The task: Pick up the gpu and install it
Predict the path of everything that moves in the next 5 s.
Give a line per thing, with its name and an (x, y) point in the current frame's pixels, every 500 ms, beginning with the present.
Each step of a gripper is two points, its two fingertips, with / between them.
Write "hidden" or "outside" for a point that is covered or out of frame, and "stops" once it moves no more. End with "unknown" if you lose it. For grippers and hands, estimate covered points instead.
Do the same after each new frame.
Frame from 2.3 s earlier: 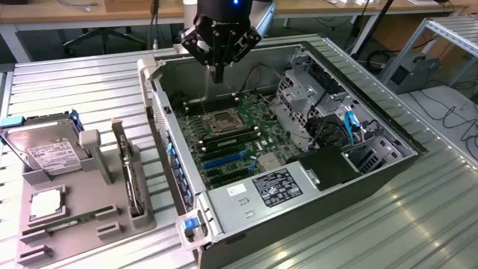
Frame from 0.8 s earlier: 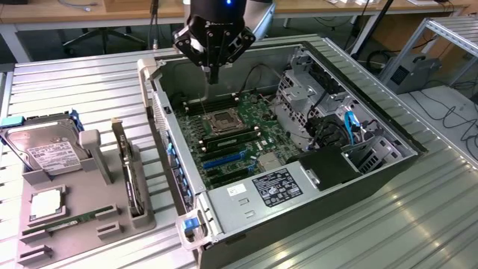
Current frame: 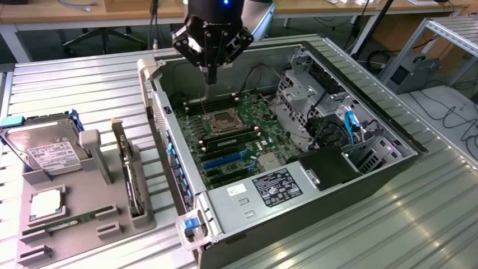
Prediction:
robot gripper: (209, 82)/(214, 82) (208, 83)/(213, 83) (207, 83)/(211, 83) (205, 83)/(210, 83) (204, 84)/(208, 84) (203, 84)/(207, 84) (202, 84)/(206, 84) stops

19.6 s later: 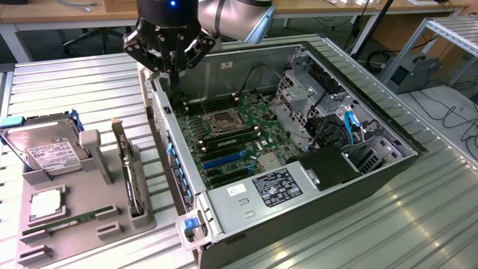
robot gripper: (173, 90)/(177, 89) (172, 90)/(176, 89) (171, 90)/(176, 89) (170, 90)/(175, 89) (170, 90)/(174, 90) (169, 90)/(173, 90) (168, 90)/(172, 90) (166, 90)/(171, 90) (165, 90)/(169, 90) stops

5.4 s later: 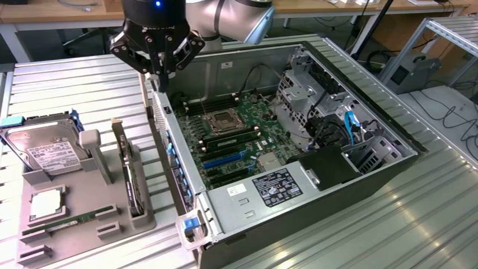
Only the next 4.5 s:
robot gripper: (161, 91)/(166, 91) (160, 91)/(164, 91) (158, 92)/(163, 91) (157, 92)/(162, 92) (155, 92)/(160, 92) (153, 93)/(158, 92) (151, 93)/(156, 92) (149, 93)/(154, 93) (146, 94)/(151, 93) (143, 95)/(149, 94)

